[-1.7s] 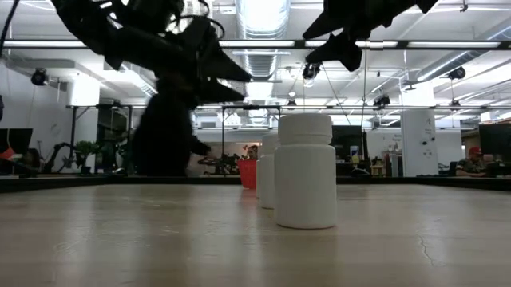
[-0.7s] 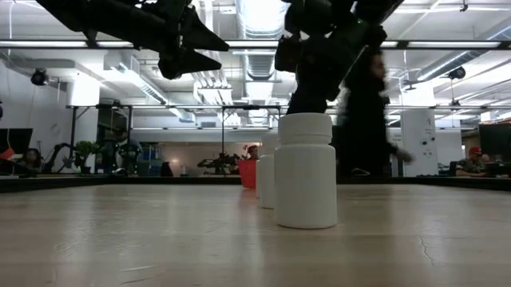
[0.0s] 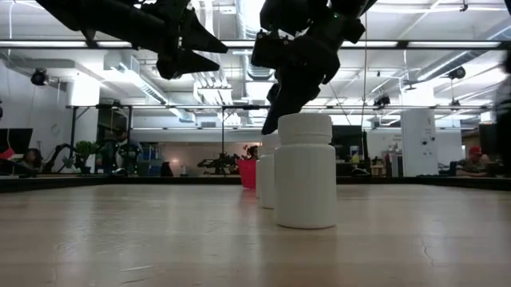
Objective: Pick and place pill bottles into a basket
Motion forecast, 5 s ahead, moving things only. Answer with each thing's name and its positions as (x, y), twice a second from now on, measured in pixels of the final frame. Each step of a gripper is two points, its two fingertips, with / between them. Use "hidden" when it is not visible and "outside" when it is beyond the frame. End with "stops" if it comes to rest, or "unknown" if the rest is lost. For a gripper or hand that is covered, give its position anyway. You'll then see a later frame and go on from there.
white pill bottle: (271, 171) (271, 171) (271, 171) (271, 171) (271, 171) (270, 171) (269, 171) (270, 171) hidden hidden (275, 122)
robot's left gripper: (219, 64)/(226, 47) (198, 59)/(204, 41) (170, 71)/(168, 51) (158, 86)/(148, 64) (158, 87)/(148, 64) (159, 91)/(150, 69) (159, 91)/(150, 69) (159, 90)/(150, 68) (159, 90)/(150, 68) (159, 90)/(150, 68) (159, 94)/(150, 73)
robot's right gripper: (269, 126)/(264, 133) (270, 127)/(265, 134) (270, 127)/(265, 134) (269, 127)/(265, 134) (276, 157)/(270, 160) (262, 156)/(259, 160) (262, 155)/(259, 159) (264, 156)/(261, 159) (269, 136)/(266, 140) (260, 99)/(262, 103) (265, 106)/(267, 109)

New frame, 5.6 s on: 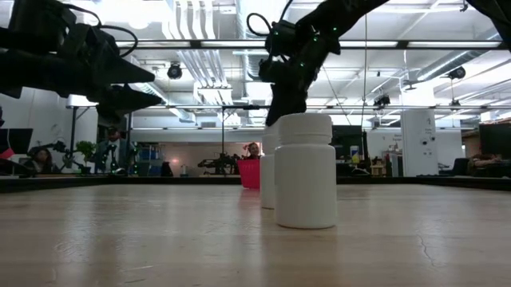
robot's left gripper: (159, 96)/(152, 75) (159, 95)/(152, 74) (159, 95)/(152, 74) (159, 95)/(152, 74) (160, 93)/(152, 72) (159, 94)/(152, 73) (159, 94)/(152, 73) (160, 93)/(152, 72) (162, 80)/(158, 56) (166, 75)/(162, 51) (173, 71)/(170, 47)
robot's right gripper: (267, 124)/(270, 128) (268, 135)/(271, 138) (271, 146)/(274, 148) (273, 150)/(276, 153) (269, 161)/(272, 163) (272, 161)/(276, 165) (265, 148)/(269, 154) (252, 125)/(257, 132) (240, 72)/(240, 74) outside (320, 13)/(320, 13)

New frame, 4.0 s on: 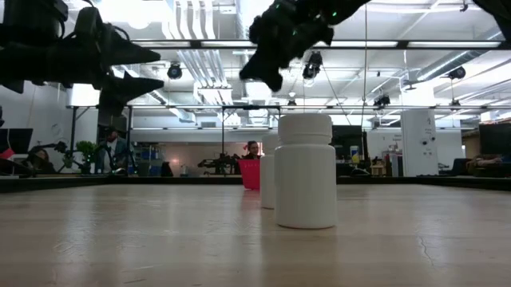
robot's left gripper: (162, 80)/(158, 56) (166, 75)/(162, 51) (173, 71)/(170, 47) (178, 66)/(176, 41) (181, 68)/(179, 44) (181, 66)/(179, 41) (181, 64)/(179, 40) (186, 56)/(185, 29) (215, 42)/(214, 19) (249, 44)/(248, 25) (263, 42)/(264, 11)
robot's right gripper: (240, 72)/(240, 74) outside (320, 13)/(320, 13) (350, 14)/(350, 14) (374, 50)/(374, 50) (387, 43)/(387, 43) (397, 38)/(397, 38) (396, 44)/(396, 44) (396, 44)/(396, 44) (396, 44)/(396, 44) (395, 50)/(395, 50)

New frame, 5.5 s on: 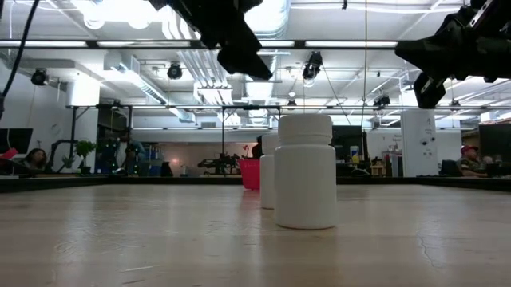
white pill bottle: (280, 171) (280, 171) (280, 171) (280, 171) (280, 171) (280, 171) (280, 171) (280, 171) (280, 171) (280, 169) (275, 152)
robot's left gripper: (269, 70)/(257, 44) (270, 88)/(253, 56) (274, 116)/(251, 84) (280, 145)/(261, 119) (291, 152)/(276, 128) (290, 150)/(278, 130) (290, 153)/(280, 133) (292, 154)/(284, 136) (290, 155)/(284, 138) (290, 151)/(286, 142) (291, 130)/(289, 120)

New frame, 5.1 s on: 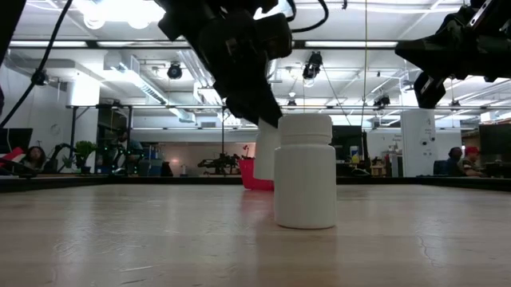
white pill bottle: (273, 147) (266, 120) (262, 123) (257, 128) (263, 147) (264, 159) (263, 163) (264, 168) stops
robot's left gripper: (284, 130)/(282, 122) (271, 109)/(273, 104) (265, 111)/(268, 108) (261, 116)/(264, 115) (267, 135)/(270, 134) (268, 144)/(271, 145) (267, 146)/(269, 147) (269, 156)/(272, 157) (270, 153)/(274, 154) (272, 134)/(276, 137) (268, 123)/(271, 124)

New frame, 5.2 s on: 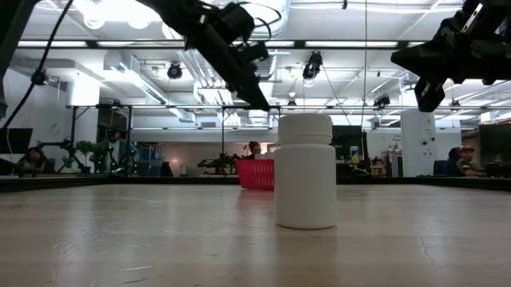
robot's left gripper: (267, 111)/(269, 111) (267, 111)/(268, 108) (264, 116)/(266, 107) (286, 28)/(286, 18) (234, 19)/(232, 8) (220, 21)/(218, 11) (220, 24)/(218, 14) (211, 19)/(209, 8) (196, 9)/outside (200, 23)/(199, 15) (199, 37)/(201, 30)
robot's right gripper: (391, 58)/(391, 58) (391, 59)/(391, 59) (391, 59)/(391, 59) (391, 58)/(391, 58) (390, 41)/(390, 41) (373, 17)/(373, 17) outside (341, 32)/(335, 49) outside outside/(353, 11) (367, 1)/(359, 19)

